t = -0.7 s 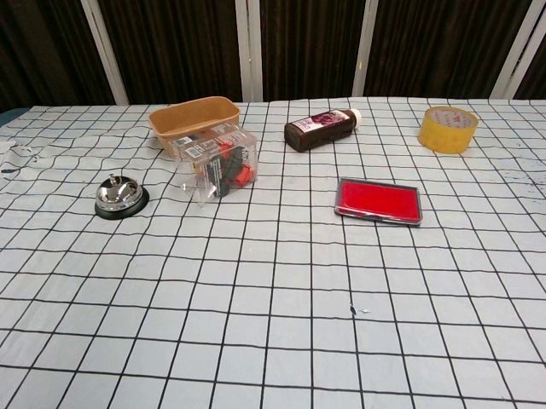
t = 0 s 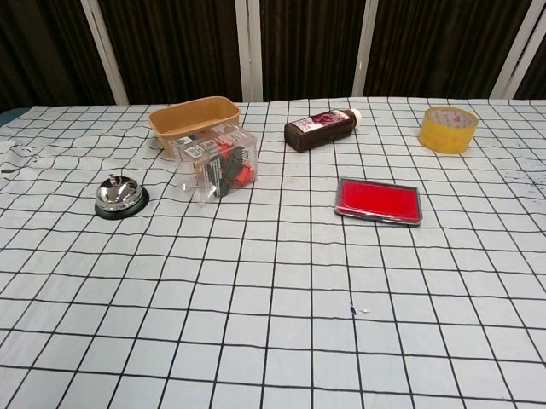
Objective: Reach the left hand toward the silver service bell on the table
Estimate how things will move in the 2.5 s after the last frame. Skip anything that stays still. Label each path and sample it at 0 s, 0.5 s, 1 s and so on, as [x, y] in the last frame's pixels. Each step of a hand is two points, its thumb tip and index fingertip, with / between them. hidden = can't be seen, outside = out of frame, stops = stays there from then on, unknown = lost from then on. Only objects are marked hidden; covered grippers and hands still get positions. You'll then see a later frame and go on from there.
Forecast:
silver and black five-fingered robot hand: outside outside [65, 169]/[107, 137] [111, 198]/[148, 169] [112, 178]/[149, 143] [100, 131]/[138, 89]

